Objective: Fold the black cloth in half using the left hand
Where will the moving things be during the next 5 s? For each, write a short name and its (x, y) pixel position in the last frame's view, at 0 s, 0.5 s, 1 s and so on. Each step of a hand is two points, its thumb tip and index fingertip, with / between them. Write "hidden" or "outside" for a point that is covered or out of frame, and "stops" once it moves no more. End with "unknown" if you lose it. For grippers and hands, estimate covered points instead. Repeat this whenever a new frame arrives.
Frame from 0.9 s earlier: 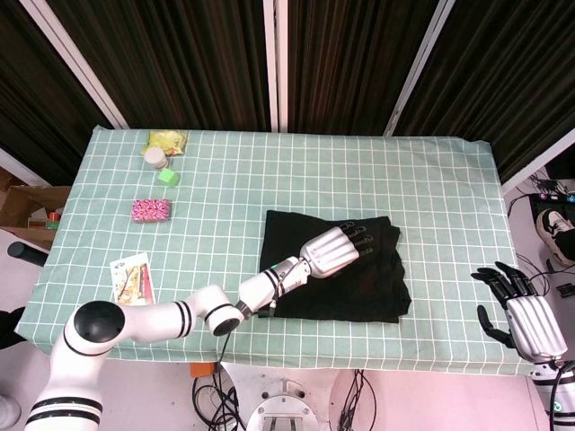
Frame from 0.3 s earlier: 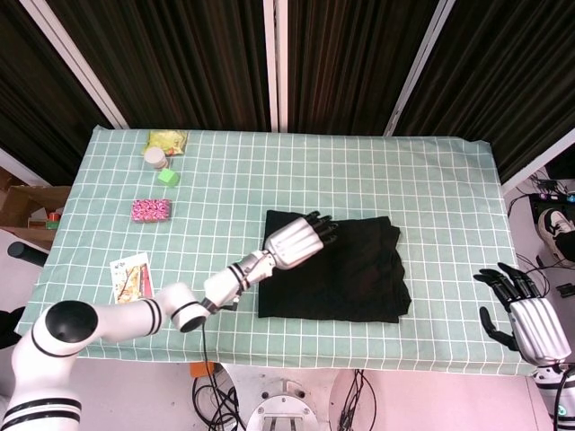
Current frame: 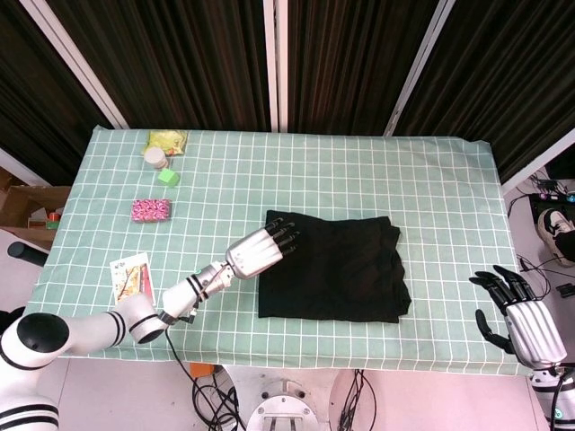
black cloth: (331, 268) (331, 268) (332, 269) (339, 273) (330, 276) (246, 269) (211, 266) (232, 262) (243, 258) (243, 260) (242, 263)
left robot hand: (274, 268)/(296, 248) (270, 256)/(283, 243) (287, 259)/(300, 251) (286, 261)/(302, 253) (272, 270)/(288, 261) (196, 249)/(208, 242) (167, 246)/(179, 239) (223, 239)/(235, 221) (260, 238)/(272, 224) (265, 236)/(277, 228) (265, 240)/(276, 234)
right robot hand: (478, 311)/(469, 279) (480, 312)/(471, 280) (485, 312)/(477, 281) (485, 312)/(477, 282) (482, 312)/(473, 284) (477, 312)/(468, 285) (479, 315)/(470, 288) (486, 314)/(478, 287) (488, 313)/(480, 286) stops

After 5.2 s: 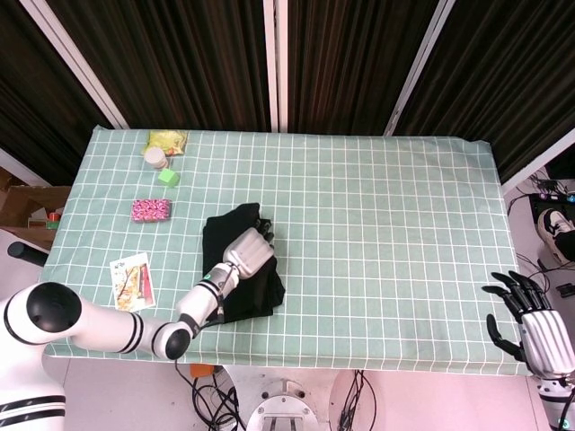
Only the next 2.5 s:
left robot hand: (264, 242)/(274, 237) (254, 248)/(274, 220) (240, 250)/(260, 220) (242, 258)/(261, 231) (235, 294)/(263, 259) (239, 334)/(273, 296)

